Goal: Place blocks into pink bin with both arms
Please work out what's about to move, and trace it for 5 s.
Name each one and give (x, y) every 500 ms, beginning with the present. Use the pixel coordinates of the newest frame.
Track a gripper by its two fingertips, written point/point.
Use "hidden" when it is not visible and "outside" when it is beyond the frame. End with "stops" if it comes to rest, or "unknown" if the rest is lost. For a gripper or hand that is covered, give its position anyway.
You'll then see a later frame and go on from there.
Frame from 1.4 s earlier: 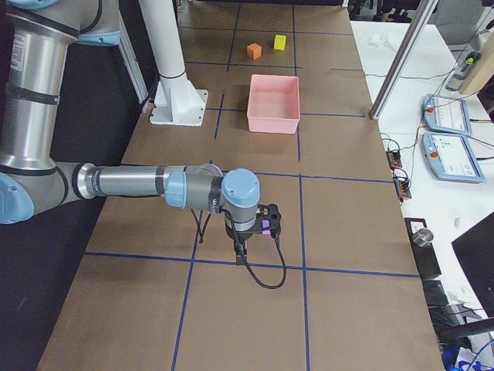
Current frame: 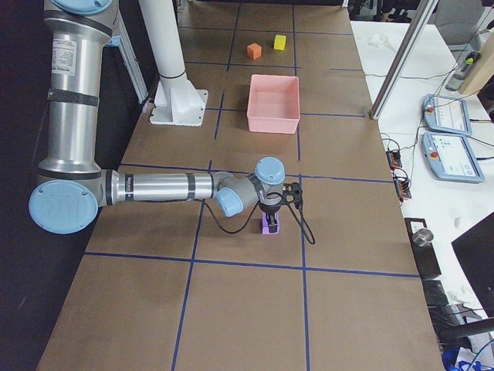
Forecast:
purple block: (270, 224) (274, 220) (277, 217) (279, 201) (275, 156) (272, 111) (267, 95) (261, 101) stops
robot's left gripper: outside outside outside outside outside outside (281, 2)/(275, 8) (279, 13)/(275, 19) (282, 27)/(279, 33) (280, 34)/(279, 41) (280, 38)/(278, 45)
robot's right gripper: (268, 207)/(271, 229) (264, 213)/(268, 233) (265, 219)/(268, 233) (278, 196)/(280, 209) (288, 138)/(288, 149) (275, 96)/(272, 105) (266, 87)/(263, 97) (273, 86)/(270, 100) (276, 92)/(273, 106) (275, 95)/(273, 109) (275, 97)/(273, 111)

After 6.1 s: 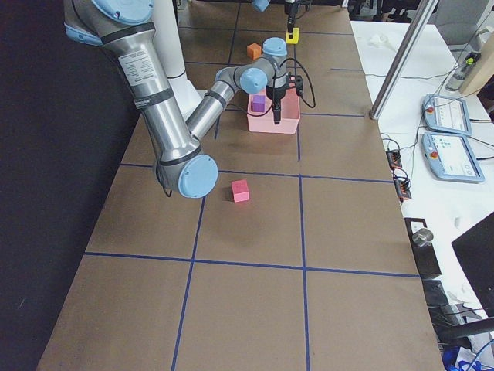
red block: (240, 190) (240, 190) (240, 190) (240, 190) (240, 190) (241, 186) (243, 183) (250, 161) (261, 126) (266, 110) (263, 111)
yellow block: (292, 36) (289, 49) (280, 78) (275, 99) stops
robot's left gripper: (292, 35)/(291, 39) (288, 47)/(289, 52) (277, 71)/(277, 77) (276, 72)/(277, 82) (276, 72)/(277, 82) (275, 73)/(276, 82) (275, 72)/(276, 82) (273, 64)/(271, 73) (274, 48)/(268, 57) (270, 39)/(262, 46) (264, 35)/(257, 42)
robot's right gripper: (276, 109)/(277, 124) (268, 135)/(273, 150) (258, 158)/(264, 175) (255, 174)/(259, 192) (249, 174)/(251, 192) (237, 183)/(240, 200) (235, 184)/(237, 196) (245, 165)/(247, 177) (261, 125)/(261, 135) (266, 96)/(264, 105) (266, 89)/(262, 101)

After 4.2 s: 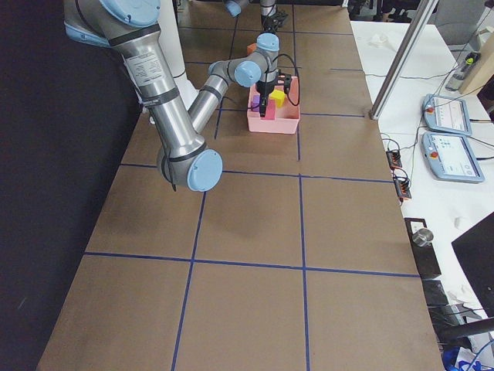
robot's left gripper: (273, 42)/(266, 50) (266, 36)/(259, 43) (264, 35)/(256, 41) (263, 37)/(254, 43) (261, 41)/(253, 47) (261, 46)/(252, 52) (259, 49)/(250, 54) (256, 51)/(250, 54) (264, 45)/(258, 48) (275, 42)/(272, 47) (276, 60)/(275, 65)
robot's right gripper: (264, 108)/(263, 117) (266, 92)/(263, 101) (266, 89)/(262, 101) (265, 91)/(261, 103) (264, 93)/(260, 105) (264, 95)/(260, 107) (264, 95)/(260, 107) (264, 94)/(260, 106) (266, 93)/(264, 106) (270, 106)/(271, 120) (275, 132)/(281, 148)

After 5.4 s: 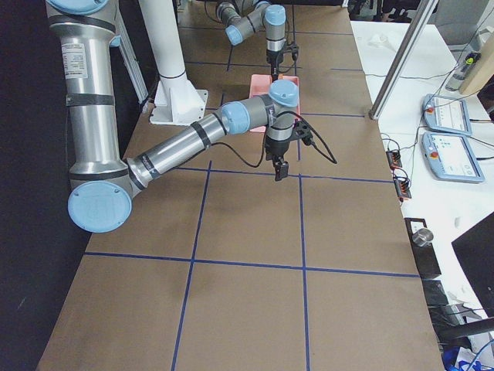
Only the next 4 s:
orange block: (276, 81) (280, 93) (283, 104) (286, 116) stops
robot's left gripper: (276, 82)/(276, 89) (279, 76)/(277, 86) (289, 44)/(284, 52) (290, 9)/(284, 15) outside outside stops
robot's right gripper: (269, 160)/(278, 179) (259, 180)/(268, 201) (249, 198)/(258, 220) (246, 212)/(251, 237) (238, 218)/(241, 245) stops

